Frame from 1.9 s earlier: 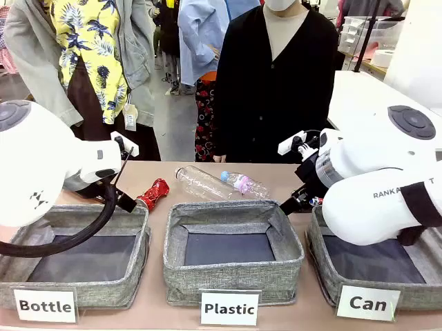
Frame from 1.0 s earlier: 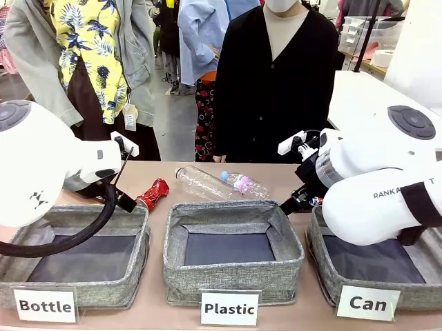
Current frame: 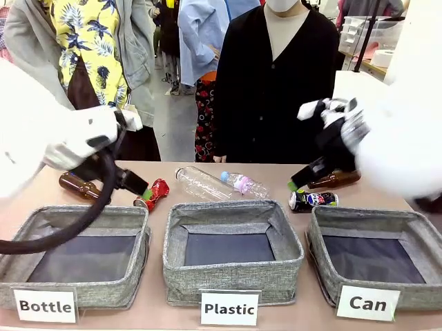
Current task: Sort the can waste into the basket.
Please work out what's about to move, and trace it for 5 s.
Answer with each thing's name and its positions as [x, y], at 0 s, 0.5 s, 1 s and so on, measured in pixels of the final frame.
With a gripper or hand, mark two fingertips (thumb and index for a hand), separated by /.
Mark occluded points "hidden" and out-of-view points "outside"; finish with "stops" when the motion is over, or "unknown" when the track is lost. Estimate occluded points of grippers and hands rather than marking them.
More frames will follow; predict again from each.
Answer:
small plastic bottle with pink label and blue cap: [245, 185] [245, 185] [245, 185] [245, 185] [245, 185] [245, 185] [253, 180] [262, 176] [253, 222] [245, 242] [235, 243]
hand on the left: [224, 162]/[219, 163] [225, 162]/[220, 163] [227, 162]/[222, 163] [233, 162]/[228, 163] [243, 164]/[238, 168] [253, 165]/[249, 172] [257, 170]/[249, 177] [262, 175]/[249, 181] [255, 186]/[240, 195] [240, 168]/[231, 175] [214, 159]/[208, 162]
robot's left gripper: [147, 200]/[121, 187] [66, 155]/[56, 159] outside outside outside [75, 159]/[62, 160] [128, 170]/[113, 162] [137, 161]/[123, 151] [117, 155]/[112, 150] [65, 158]/[70, 156] [118, 161]/[113, 157]
robot's right gripper: [315, 177]/[290, 189] [388, 149]/[373, 139] outside outside outside stops

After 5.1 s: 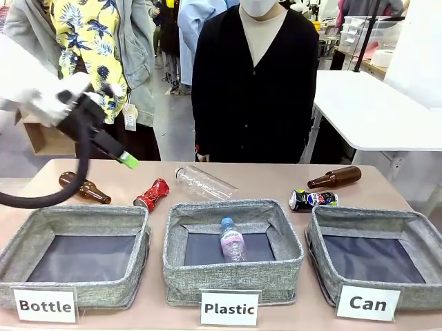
crushed red can: [152, 195] [152, 195] [152, 195] [153, 195] [148, 190] [118, 158] [63, 166] [29, 177] [88, 171] [105, 170] [242, 184]
small plastic bottle with pink label and blue cap: [233, 243] [231, 243] [231, 243] [231, 243] [231, 243] [231, 243] [231, 243] [231, 243] [252, 238] stops
large clear plastic bottle: [207, 185] [207, 185] [207, 185] [207, 185] [207, 185] [207, 185] [210, 181] [222, 201] [218, 244] [223, 247] [223, 247]
hand on the left: [208, 161]/[202, 163] [209, 161]/[204, 164] [207, 161]/[200, 163] [242, 149]/[238, 155] [227, 167]/[223, 170] [215, 177]/[204, 178] [216, 171]/[203, 173] [229, 187]/[213, 192] [233, 179]/[227, 180] [222, 161]/[215, 163] outside
robot's left gripper: [132, 165]/[124, 160] [153, 188]/[136, 180] [162, 207]/[144, 196] [156, 203]/[155, 202] [155, 199]/[153, 197] [136, 169]/[135, 168] [75, 179]/[76, 179] [63, 193]/[63, 193] [114, 191]/[114, 191] [128, 190]/[128, 190] [281, 193]/[281, 193]

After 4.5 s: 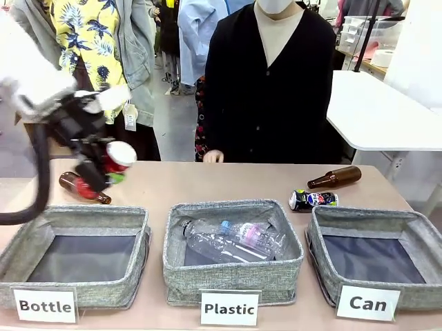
crushed red can: [105, 170] [242, 184] [380, 199] [387, 203] [387, 229] [377, 258] [366, 267] stops
brown glass bottle: [336, 178] [336, 178] [336, 178] [336, 178] [336, 178] [336, 178] [320, 166] [274, 152] [216, 162] [159, 172] [94, 248]
hand on the left: [222, 161]/[215, 163] outside outside outside outside [229, 161]/[223, 162] [245, 157]/[241, 159] [251, 150]/[245, 156] [208, 151]/[198, 157] [164, 152]/[150, 159] [113, 206]/[99, 219]
hand on the right: outside outside outside outside outside outside [330, 158]/[337, 170] [310, 141]/[310, 155] [286, 134]/[281, 145] [262, 127]/[251, 135] [253, 126]/[243, 137]
robot's left gripper: [128, 190]/[128, 190] [281, 193]/[281, 193] [398, 215]/[398, 215] [405, 222]/[397, 212] [414, 225]/[398, 205] [418, 225]/[394, 196] [399, 227]/[372, 202] [272, 147]/[252, 147] [99, 132]/[101, 148] outside/[14, 154] outside
robot's right gripper: outside outside outside outside outside outside outside outside [404, 189]/[410, 153] [398, 189]/[404, 152] [399, 188]/[405, 151]

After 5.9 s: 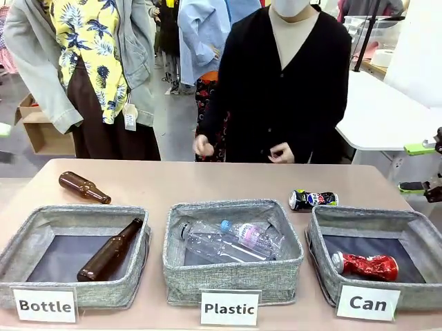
brown glass bottle: [84, 188] [84, 188] [84, 188] [84, 188] [84, 188] [84, 188] [84, 188] [92, 184] [119, 172] [86, 221] [64, 254]
hand on the left: [212, 150]/[207, 155] [227, 161]/[223, 163] [213, 161]/[209, 163] [207, 154]/[202, 157] [200, 148]/[195, 150] [148, 161]/[127, 161] [103, 178]/[75, 183] [101, 177]/[79, 188] [122, 157]/[113, 174] [97, 205]/[88, 209] [90, 230]/[59, 231]
robot's left gripper: [6, 134]/[14, 159] [86, 164]/[86, 185] [82, 159]/[82, 180] [82, 160]/[82, 182] [82, 161]/[82, 182] [82, 160]/[82, 182] [82, 161]/[82, 182] [82, 161]/[82, 182] [82, 161]/[82, 182] outside outside
robot's right gripper: [399, 188]/[405, 151] [399, 188]/[405, 151] [399, 188]/[405, 151] [396, 190]/[385, 161] [371, 165]/[337, 160] [369, 168]/[335, 164] [333, 148]/[313, 159] [316, 149]/[320, 171] [314, 151]/[319, 173] [302, 165]/[309, 186] [302, 183]/[312, 200]

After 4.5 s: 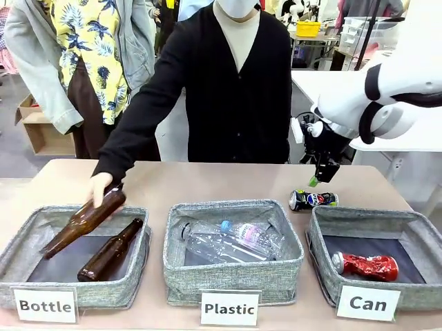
black Pepsi can: [314, 201] [314, 201] [314, 201] [314, 201] [312, 197] [312, 194] [339, 176] [381, 192] [385, 226] [367, 244] [365, 247]
brown glass bottle: [86, 221] [64, 254] [79, 256] stops
hand on the left: [97, 205]/[88, 209] [90, 230]/[59, 231] [131, 152]/[125, 159] [201, 157]/[196, 159] [219, 162]/[213, 163] [218, 162]/[211, 163] [220, 162]/[214, 163] [226, 162]/[220, 163] [230, 162]/[224, 163] stops
robot's left gripper: outside outside outside [21, 203]/[33, 231] [29, 211]/[36, 237] stops
robot's right gripper: [302, 165]/[309, 186] [302, 183]/[312, 200] [302, 187]/[311, 203] [302, 194]/[310, 209] [305, 200]/[307, 204] [305, 199]/[307, 205] [316, 177]/[318, 184] [368, 194]/[376, 202] [378, 224]/[395, 241] [376, 219]/[396, 240] [373, 212]/[389, 235]

